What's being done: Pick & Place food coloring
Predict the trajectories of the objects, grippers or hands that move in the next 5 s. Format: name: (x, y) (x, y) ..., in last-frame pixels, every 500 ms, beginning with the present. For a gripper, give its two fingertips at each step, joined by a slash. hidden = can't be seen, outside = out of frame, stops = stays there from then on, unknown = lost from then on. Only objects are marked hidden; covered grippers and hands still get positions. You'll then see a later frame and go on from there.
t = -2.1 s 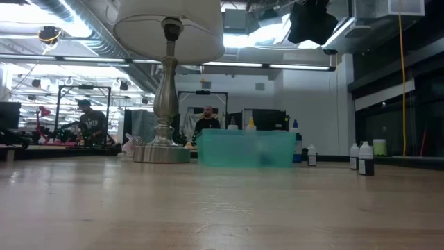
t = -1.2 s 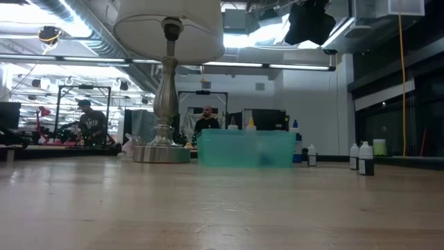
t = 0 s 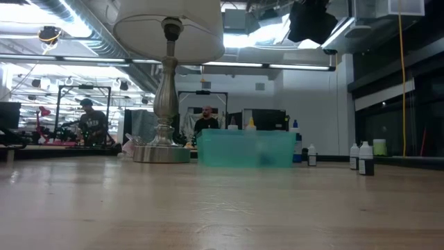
robot's right gripper: outside/(294, 39) outside/(290, 42) outside/(290, 42) outside/(290, 43) outside/(290, 42) outside/(290, 42) outside/(290, 42) outside/(291, 43) outside/(286, 40) stops

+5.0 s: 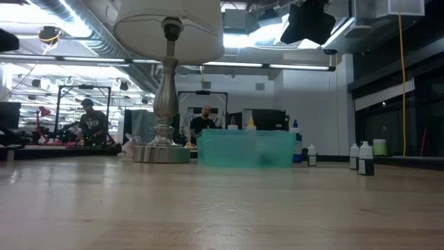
robot's left gripper: outside outside outside outside outside (86, 4)/outside outside outside outside outside outside
robot's right gripper: outside/(286, 41) outside/(286, 42) outside/(283, 44) outside/(282, 43) outside/(276, 40) outside outside outside outside outside outside

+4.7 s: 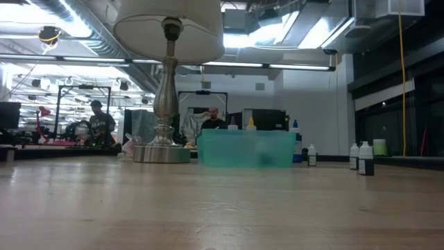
robot's right gripper: outside outside outside (274, 7)/(275, 10) (258, 51)/(258, 53) (264, 110)/(263, 111) (261, 130)/(260, 130) (264, 153)/(263, 153) (263, 143)/(262, 142) (262, 117)/(262, 119) (266, 89)/(270, 94)

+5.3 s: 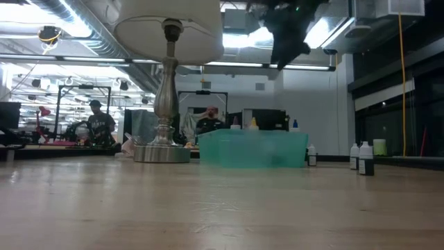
robot's left gripper: outside outside outside outside (103, 22)/outside (113, 53)/(102, 33) (112, 79)/(104, 66) (112, 85)/(108, 76) (112, 85)/(108, 75) (111, 92)/(107, 83) (112, 94)/(109, 85)
robot's right gripper: (272, 65)/(278, 70) (277, 45)/(284, 52) (275, 36)/(283, 44) (281, 32)/(289, 41) (287, 34)/(296, 41) (287, 33)/(296, 40) (287, 33)/(296, 40) (287, 33)/(296, 40) (285, 34)/(295, 40) (287, 35)/(294, 40) (283, 41)/(289, 44)

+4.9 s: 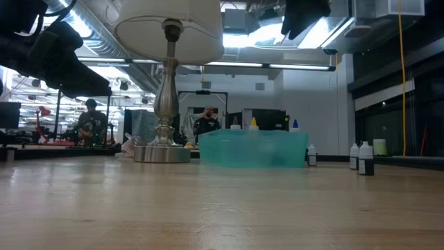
blue-capped food coloring bottle: (296, 142) (296, 142) (296, 142) (296, 142) (296, 142) (296, 142) (296, 142) (296, 142) (301, 138) (308, 132) (308, 123)
robot's right gripper: (283, 36)/(290, 40) (307, 63)/(314, 63) (298, 84)/(305, 84) (301, 116)/(304, 116) (292, 129)/(296, 128) (289, 130)/(292, 129) (290, 133)/(294, 132) (291, 135)/(295, 134) (297, 135)/(299, 135) (303, 131)/(305, 131) (305, 111)/(307, 112)

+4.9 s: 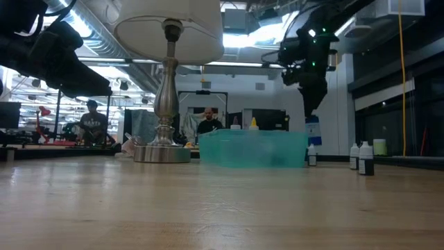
blue-capped food coloring bottle: (313, 127) (287, 107) (276, 115) (269, 129) (263, 141) stops
robot's right gripper: (307, 117)/(309, 118) (284, 91)/(286, 93) (260, 101)/(261, 102) (255, 116)/(256, 116) (256, 130)/(258, 130) (256, 117)/(260, 118) (275, 90)/(283, 94) (303, 119)/(311, 121) (309, 139)/(313, 139) (310, 153)/(314, 153) (310, 155)/(313, 155)

